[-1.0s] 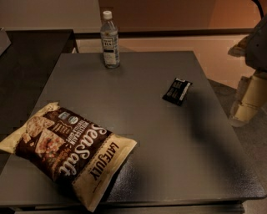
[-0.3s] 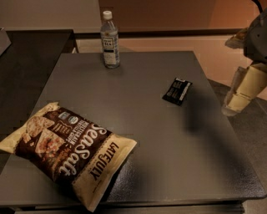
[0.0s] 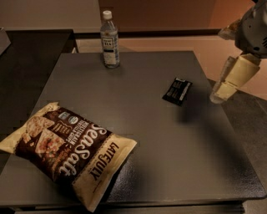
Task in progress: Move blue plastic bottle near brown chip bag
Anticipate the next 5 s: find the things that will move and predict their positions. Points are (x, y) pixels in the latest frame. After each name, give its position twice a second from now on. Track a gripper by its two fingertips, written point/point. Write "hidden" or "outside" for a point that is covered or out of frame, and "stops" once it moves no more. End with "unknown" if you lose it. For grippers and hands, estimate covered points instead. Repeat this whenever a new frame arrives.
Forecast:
robot gripper: (214, 99)/(220, 34) (193, 81)/(204, 20) (172, 65)/(186, 9) (152, 57)/(169, 8) (135, 51)/(153, 10) (120, 46)/(138, 15) (109, 42)/(125, 24) (101, 39)/(118, 23) (98, 38)/(114, 23) (96, 41)/(112, 25) (97, 42)/(112, 26)

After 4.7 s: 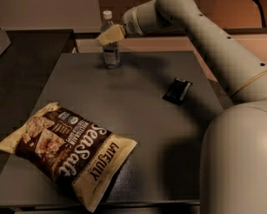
clear plastic bottle with white cap: (110, 41) (110, 41) (111, 41) (112, 40) (114, 41) (116, 44) (117, 50) (110, 59) (103, 67) (95, 75) (91, 79)
robot gripper: (96, 43)/(111, 25) (98, 42)/(112, 26) (100, 40)/(111, 28) (103, 37)/(111, 29) (106, 38)/(112, 30) (108, 42)/(114, 32) (109, 51)/(115, 37) (103, 60)/(109, 43) (97, 70)/(103, 49) (91, 78)/(95, 56) (87, 82)/(91, 59)

